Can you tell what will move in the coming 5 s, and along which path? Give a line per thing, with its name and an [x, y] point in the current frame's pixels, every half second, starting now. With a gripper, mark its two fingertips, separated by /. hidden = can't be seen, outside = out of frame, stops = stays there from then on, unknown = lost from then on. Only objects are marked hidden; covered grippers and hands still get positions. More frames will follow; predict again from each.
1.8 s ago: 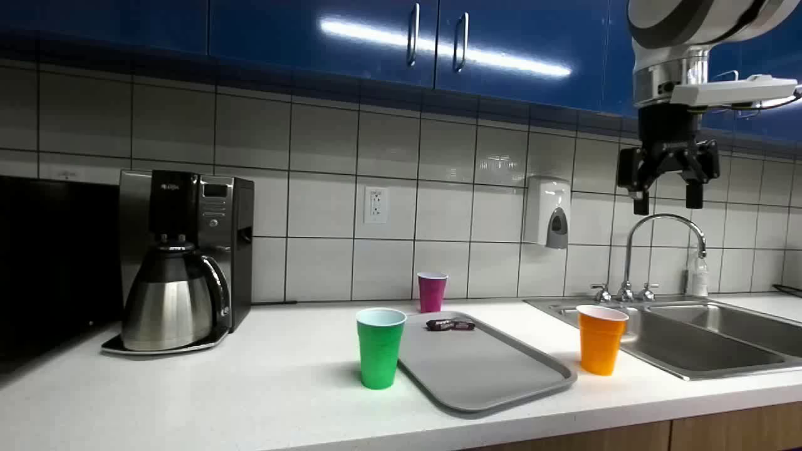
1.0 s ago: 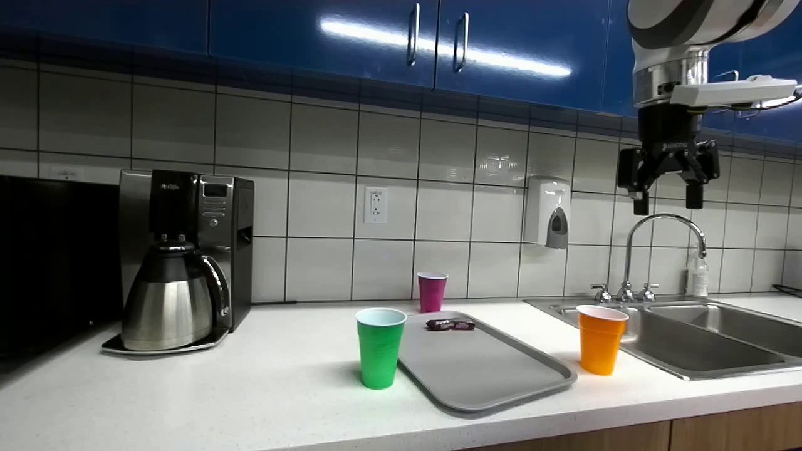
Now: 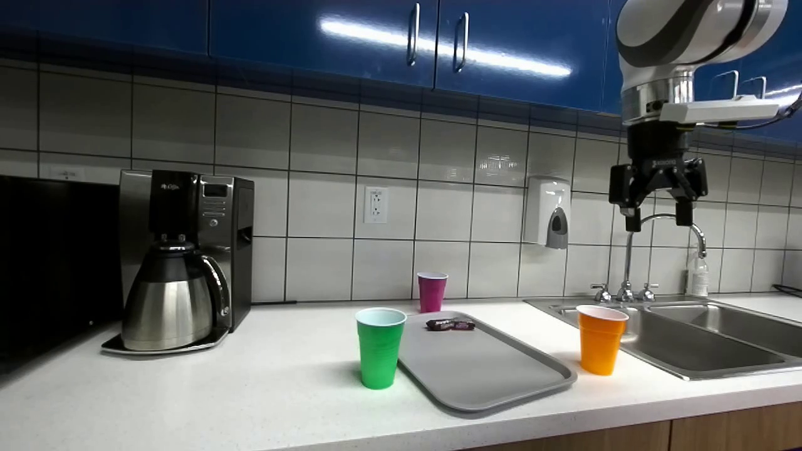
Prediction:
gripper: [681, 225]/[637, 231] [670, 251]/[627, 258] [656, 269]/[615, 276] [642, 277]/[603, 284] [621, 279]/[583, 286] [608, 287]/[570, 294] [605, 297]/[566, 304] [607, 308]/[568, 315] [607, 316]/[568, 323] [604, 320]/[566, 327] [601, 321]/[564, 328]

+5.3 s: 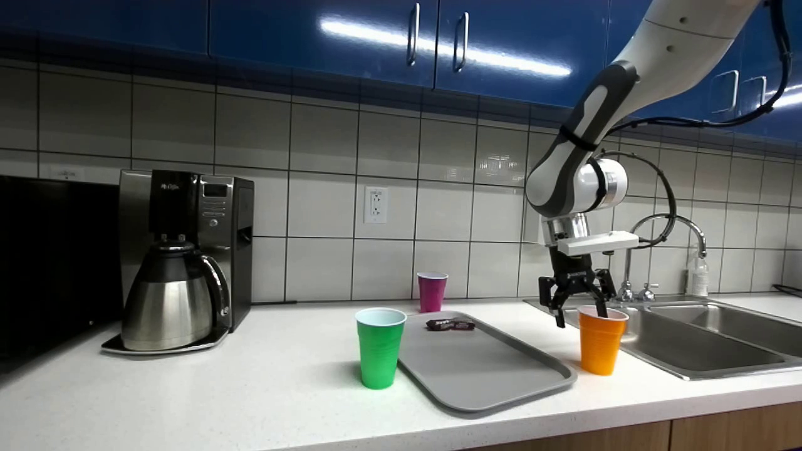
orange plastic cup: [600, 340] [600, 340] [600, 340] [600, 340] [600, 340] [600, 340] [600, 340] [594, 340] [592, 333] [584, 327] [567, 324]
gripper: [601, 320]/[564, 327] [601, 320]/[564, 327] [601, 320]/[564, 327] [601, 320]/[564, 327] [602, 320]/[564, 327] [597, 322]/[561, 329] [589, 329]/[565, 334] [579, 334]/[575, 335] [578, 331]/[577, 331] [575, 316]/[574, 316] [560, 309]/[559, 309]

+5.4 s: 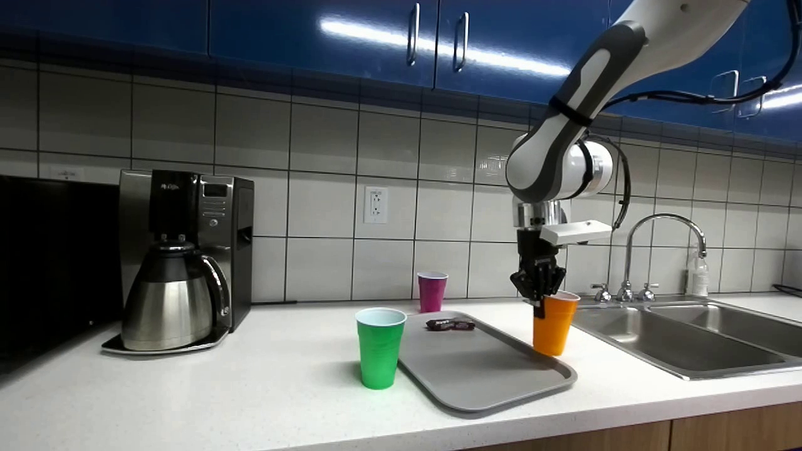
orange plastic cup: [553, 322] [543, 329] [539, 334] stops
gripper: [541, 317]/[541, 317] [529, 324]/[528, 324] [526, 328]/[526, 328] [526, 332]/[526, 332] [534, 327]/[519, 334] [536, 308]/[508, 318] [531, 292]/[503, 301] [519, 279]/[491, 286] [502, 274]/[475, 280] [487, 271]/[460, 276] [477, 271]/[450, 275]

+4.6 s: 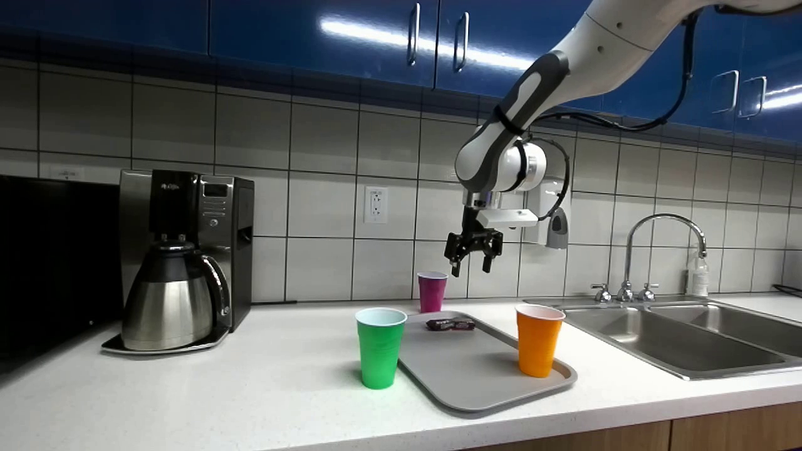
gripper: [484, 271]/[457, 276] [476, 271]/[449, 275] [470, 270]/[443, 274] [464, 269]/[437, 272] [463, 273]/[436, 276] [461, 272]/[435, 274] [463, 272]/[436, 274] [462, 276]/[435, 278] stops

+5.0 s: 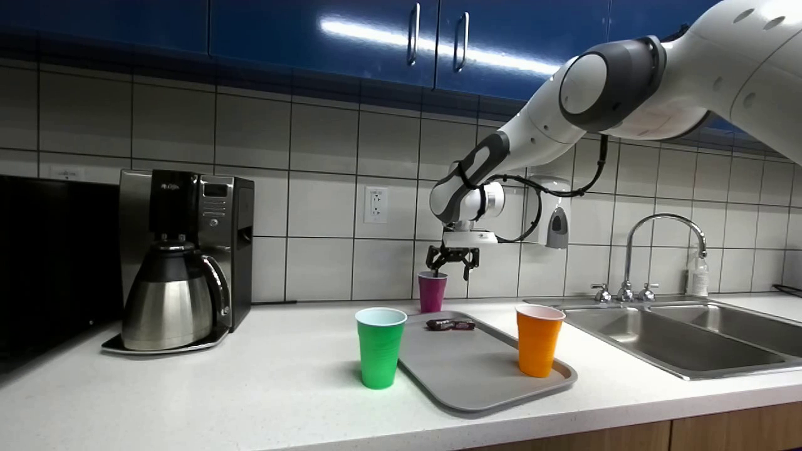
gripper: [464, 279]/[437, 281] [457, 282]/[443, 283] [449, 280]/[448, 280] [449, 280]/[447, 280] [448, 279]/[446, 279] [445, 275]/[444, 275] [446, 270]/[444, 270] [448, 269]/[446, 269] [449, 266]/[448, 266] [445, 265]/[443, 265] [439, 267]/[438, 267]

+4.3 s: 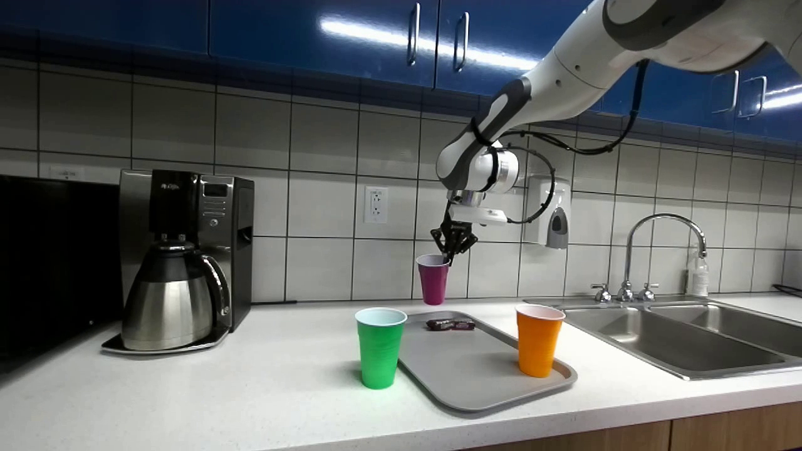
purple plastic cup: [434, 278] [431, 283] [429, 287] [429, 292] [437, 299] [445, 306] [447, 311] [449, 317] [450, 322] stops
gripper: [448, 265]/[446, 265] [441, 265]/[439, 265] [440, 269]/[438, 269] [445, 276]/[444, 276] [457, 281]/[455, 281] [461, 287]/[459, 287] [464, 293]/[462, 293] [465, 298]/[464, 298] [466, 301]/[464, 301] [471, 302]/[459, 301] [480, 297]/[453, 296]

